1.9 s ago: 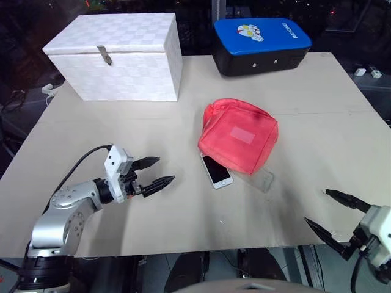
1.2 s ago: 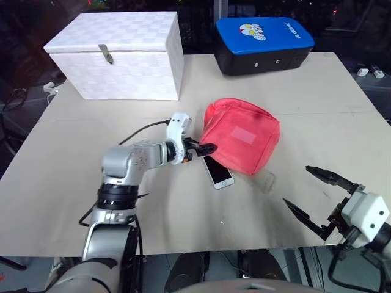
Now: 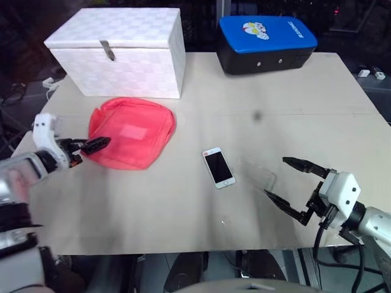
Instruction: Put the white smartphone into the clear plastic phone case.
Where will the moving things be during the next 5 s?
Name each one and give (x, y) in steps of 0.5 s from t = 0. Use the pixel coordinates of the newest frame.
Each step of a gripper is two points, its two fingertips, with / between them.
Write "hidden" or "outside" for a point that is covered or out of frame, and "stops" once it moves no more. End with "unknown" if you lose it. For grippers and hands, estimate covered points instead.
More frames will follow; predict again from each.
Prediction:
red fabric pouch: (131, 132) (140, 136) (148, 139) (136, 133) stops
clear plastic phone case: (252, 173) (252, 173) (252, 173) (252, 173) (252, 173) (241, 174) (214, 174) (187, 174) (170, 178) (166, 180) (166, 180)
left gripper: (93, 142)/(111, 139) (127, 145)/(137, 156) (161, 148)/(164, 172) (156, 153)/(160, 178) (201, 155)/(203, 182) (227, 160)/(227, 183) (204, 169)/(205, 184) (181, 178)/(183, 185) (170, 177)/(171, 192) (166, 172)/(169, 196) (162, 173)/(165, 197)
right gripper: (282, 159)/(263, 189) (282, 168)/(262, 198) (282, 178)/(261, 207) (266, 173)/(249, 203) (270, 179)/(254, 209) (284, 186)/(265, 215) (281, 180)/(262, 207) (278, 174)/(260, 199) (250, 159)/(232, 180) (226, 153)/(206, 168) (221, 163)/(201, 172)

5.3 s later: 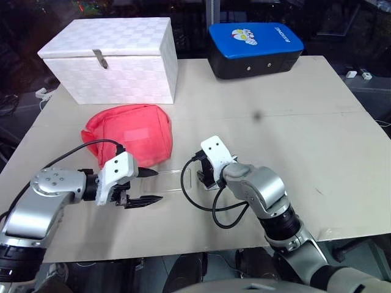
white smartphone: (212, 169) (231, 174) (254, 181) (268, 184) (276, 186) (262, 182) (235, 177) (229, 177) stops
clear plastic phone case: (166, 180) (169, 180) (173, 181) (197, 179) (219, 179) stops
left gripper: (159, 173)/(163, 197) (162, 175)/(166, 198) (168, 178)/(170, 200) (194, 183)/(195, 191) (220, 183)/(221, 193) (205, 175)/(207, 196) (178, 176)/(182, 195) (180, 177)/(184, 196) (181, 177)/(185, 196) (182, 177)/(186, 195) (183, 176)/(187, 194)
right gripper: (219, 169)/(198, 173) (236, 170)/(220, 182) (257, 171)/(249, 192) (269, 173)/(263, 195) (276, 174)/(270, 197) (260, 170)/(256, 194) (233, 165)/(232, 189) (226, 165)/(226, 188) (226, 164)/(226, 188) (227, 163)/(227, 183) (229, 162)/(229, 177)

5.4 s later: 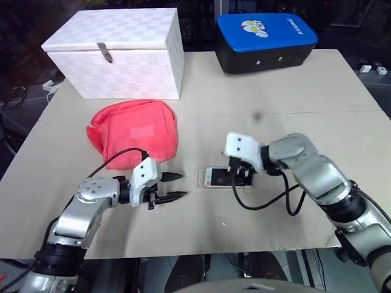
white smartphone: (229, 177) (229, 177) (229, 177) (227, 177) (223, 175) (223, 173) (224, 171) (224, 168) (225, 168) (227, 172) (227, 177)
clear plastic phone case: (222, 178) (222, 178) (222, 178) (223, 177) (222, 176) (222, 174) (223, 173) (223, 170) (224, 170) (226, 173) (227, 177)
left gripper: (184, 176)/(188, 193) (191, 179)/(191, 181) (195, 179)/(195, 181) (198, 178)/(198, 180) (199, 177)/(199, 180) (199, 177)/(199, 179) (200, 177)/(200, 180) (200, 177)/(200, 180) (201, 177)/(202, 179) (203, 175)/(203, 177) (201, 173)/(201, 176)
right gripper: (230, 161)/(230, 172) (232, 173)/(231, 176) (238, 174)/(238, 176) (253, 175)/(252, 177) (247, 178)/(246, 181) (244, 178)/(243, 181) (241, 180)/(241, 182) (241, 168)/(241, 170) (250, 153)/(250, 156) (253, 172)/(252, 174) (256, 182)/(255, 185)

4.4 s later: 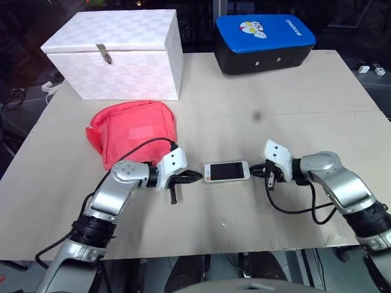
white smartphone: (227, 171) (228, 177) (224, 177) (222, 178) (224, 177) (228, 177) (231, 177) stops
clear plastic phone case: (225, 172) (227, 177) (224, 177) (222, 178) (224, 177) (227, 177) (230, 177) stops
left gripper: (203, 175)/(203, 178) (202, 173)/(202, 176) (198, 174)/(198, 176) (194, 175)/(194, 177) (197, 174)/(197, 177) (201, 174)/(201, 176) (206, 173)/(206, 176) (209, 171)/(209, 174) (209, 171)/(209, 173) (210, 169)/(210, 171) (225, 170)/(225, 172)
right gripper: (249, 168)/(249, 171) (266, 186)/(265, 188) (216, 168)/(215, 171) (206, 173)/(205, 175) (210, 167)/(209, 170) (225, 168)/(224, 170) (240, 168)/(239, 171) (259, 170)/(258, 172) (255, 175)/(254, 177) (259, 166)/(259, 168) (251, 163)/(250, 165)

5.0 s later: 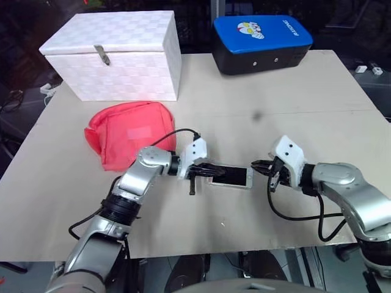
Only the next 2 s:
left gripper: (225, 170)/(225, 172) (222, 172)/(223, 174) (223, 175)/(223, 177) (221, 174)/(222, 178) (202, 160)/(209, 173)
right gripper: (251, 163)/(250, 165) (246, 174)/(245, 176) (245, 176)/(244, 178) (245, 177)/(244, 181) (265, 169)/(260, 180)

